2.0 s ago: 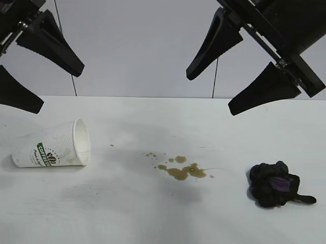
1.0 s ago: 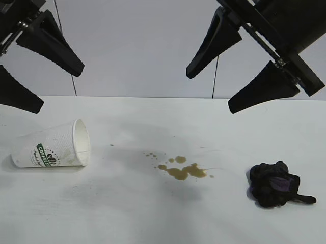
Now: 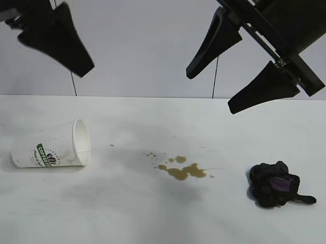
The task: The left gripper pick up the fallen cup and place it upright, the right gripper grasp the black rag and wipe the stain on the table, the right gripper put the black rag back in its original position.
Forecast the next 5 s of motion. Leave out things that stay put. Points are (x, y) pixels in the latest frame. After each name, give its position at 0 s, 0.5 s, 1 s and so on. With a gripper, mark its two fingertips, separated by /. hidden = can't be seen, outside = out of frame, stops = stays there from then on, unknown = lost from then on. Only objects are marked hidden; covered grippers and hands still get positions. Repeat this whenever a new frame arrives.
white paper coffee cup: (53, 145) (53, 145) (52, 146) (49, 149) (52, 137) (78, 88) (83, 56) (66, 93) (71, 118) (71, 129) (68, 131)
left gripper: (91, 64)/(87, 72) (79, 103)/(75, 117) (70, 136)/(67, 155) (70, 147)/(68, 166) (75, 131)/(73, 146) (99, 68)/(100, 77) (91, 24)/(95, 31) (72, 60)/(76, 78) (79, 87)/(83, 108) (78, 99)/(83, 121) (73, 99)/(80, 124)
right gripper: (189, 75)/(231, 109) (189, 77)/(232, 111) (190, 79)/(232, 113) (190, 79)/(233, 114) (190, 79)/(233, 113) (190, 78)/(233, 112) (191, 80)/(234, 113) (192, 80)/(235, 112) stops

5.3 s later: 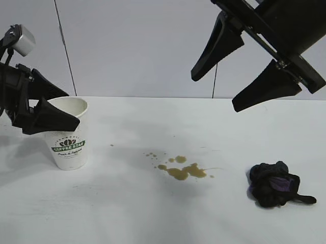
left gripper: (70, 100)/(78, 125) (52, 110)/(65, 140) outside outside outside outside outside outside outside outside outside
right gripper: (194, 77)/(235, 107) (193, 77)/(234, 107) (193, 77)/(234, 107) (194, 77)/(234, 107) (194, 77)/(235, 107) (194, 79)/(235, 108) (200, 87)/(242, 113) (216, 119)/(256, 127) (239, 150)/(275, 146) (264, 172)/(296, 166) (271, 181)/(303, 174)

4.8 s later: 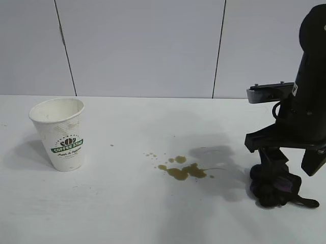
black and purple rag: (277, 186) (277, 186) (278, 182) (224, 145) (160, 140) (149, 151) (161, 156) (162, 162) (154, 179) (173, 177) (194, 172)
right gripper: (276, 179)/(308, 173) (262, 185)/(296, 176) (271, 178)/(281, 176) (217, 141)/(226, 141) (154, 136)/(162, 136) (143, 148)/(152, 148) (154, 154)/(162, 153) (154, 159)/(163, 158) (147, 175)/(156, 174) (166, 173)/(175, 171) (188, 169)/(196, 167)

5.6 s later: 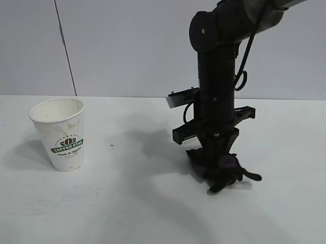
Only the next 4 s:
black and purple rag: (219, 168) (218, 162) (217, 155) (207, 156) (192, 162) (177, 168) stops
right gripper: (212, 164)/(221, 162) (211, 158)/(220, 157) (211, 153)/(219, 151) (202, 152)/(217, 149) (187, 153)/(213, 148) (179, 150)/(215, 144) (290, 58)/(325, 53) outside outside

